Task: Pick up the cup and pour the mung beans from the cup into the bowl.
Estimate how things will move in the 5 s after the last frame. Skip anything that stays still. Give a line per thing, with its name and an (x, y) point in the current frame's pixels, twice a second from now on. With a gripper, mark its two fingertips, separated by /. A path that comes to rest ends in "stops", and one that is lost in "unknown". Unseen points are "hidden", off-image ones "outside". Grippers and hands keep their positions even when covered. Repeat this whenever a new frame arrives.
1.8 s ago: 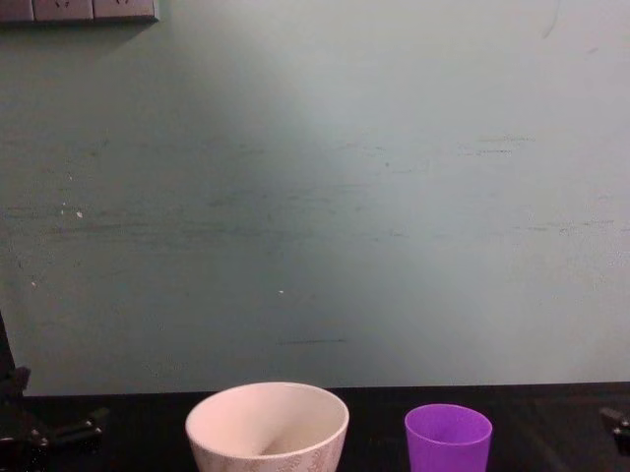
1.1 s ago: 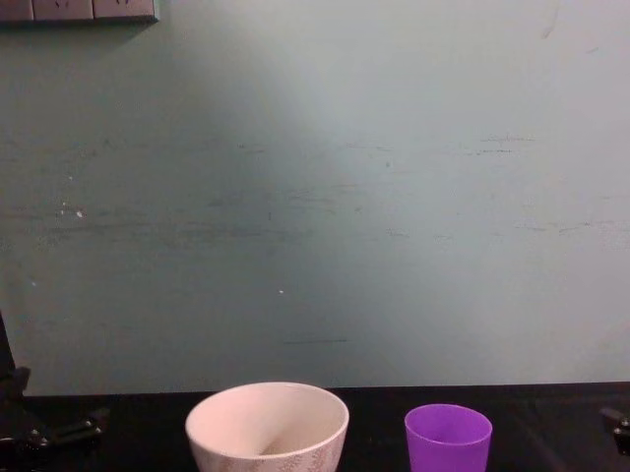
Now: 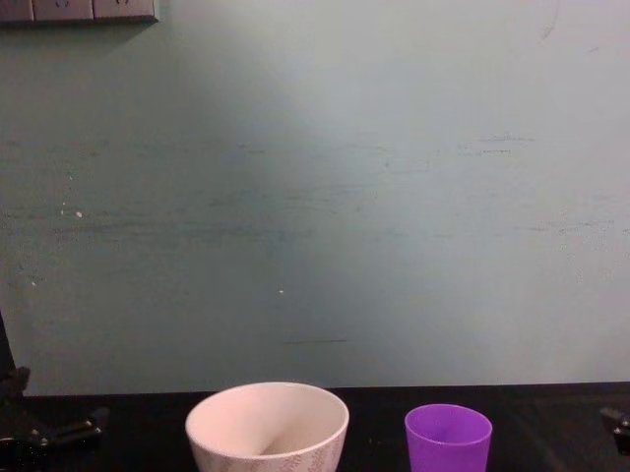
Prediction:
purple plastic cup: (448, 462) (448, 462) (448, 462) (448, 462) (448, 462) (448, 462) (448, 462) (448, 462) (448, 462) (453, 440) (463, 404)
robot's right gripper: (605, 418)/outside (605, 418)/outside (607, 420)/outside outside/(624, 427) outside/(546, 441) outside/(500, 438) outside/(472, 437) (398, 463)/(465, 429) (393, 465)/(460, 433) (402, 455)/(452, 433) (416, 387)/(466, 366)

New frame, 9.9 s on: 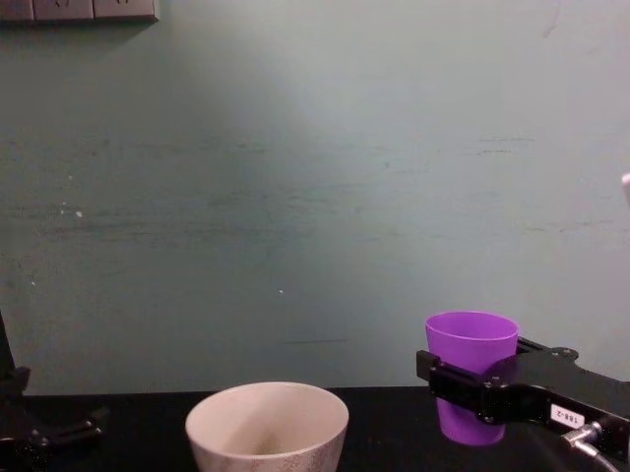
purple plastic cup: (471, 378) (471, 378) (471, 378) (428, 361) (362, 344) (332, 348) (322, 353) (318, 355) stops
robot's right gripper: (424, 359)/(475, 340) (424, 359)/(475, 340) (424, 359)/(475, 340) (376, 359)/(424, 316) (327, 367)/(360, 305) (307, 378)/(320, 311) (305, 384)/(307, 318) (300, 384)/(294, 319) (299, 390)/(284, 326) stops

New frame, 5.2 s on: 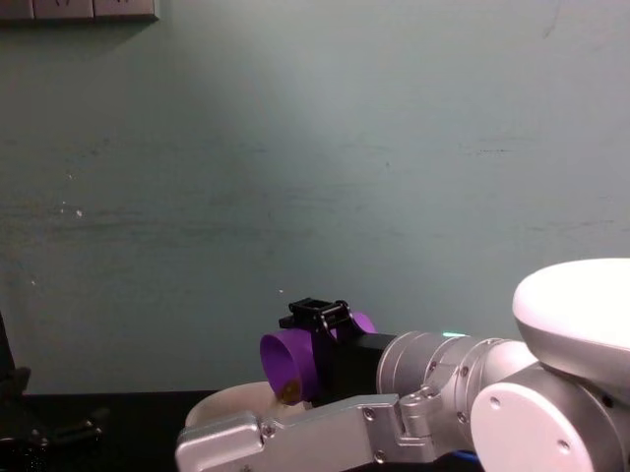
purple plastic cup: (316, 357) (316, 361) (315, 361) (314, 358) (310, 358) (307, 354) (302, 348) (304, 344) (325, 340) (360, 334) (421, 355)
mung beans: (290, 391) (290, 395) (291, 398) (282, 407) (274, 441) (271, 454) (271, 454) (271, 454) hidden (271, 454) (271, 454)
robot's right gripper: (302, 391)/(285, 329) (303, 395)/(286, 332) (302, 395)/(284, 333) (304, 393)/(280, 334) (302, 392)/(276, 334) (301, 390)/(272, 334) (301, 380)/(260, 335) (297, 375)/(261, 325) (301, 367)/(300, 297) (327, 351)/(357, 286) (380, 365)/(428, 320)

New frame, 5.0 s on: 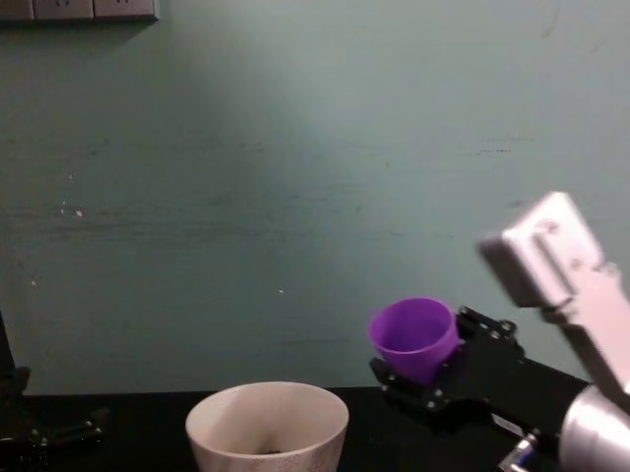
purple plastic cup: (421, 355) (451, 400) (453, 430) (451, 439) (450, 447) (451, 454) (453, 461) stops
robot's right gripper: (380, 365)/(428, 320) (408, 394)/(457, 364) (408, 428)/(456, 403) (403, 440)/(451, 414) (404, 425)/(463, 395) (401, 406)/(468, 372) (412, 356)/(481, 327) (484, 326)/(552, 303) (541, 398)/(610, 377) (541, 411)/(611, 387) (541, 408)/(612, 385)

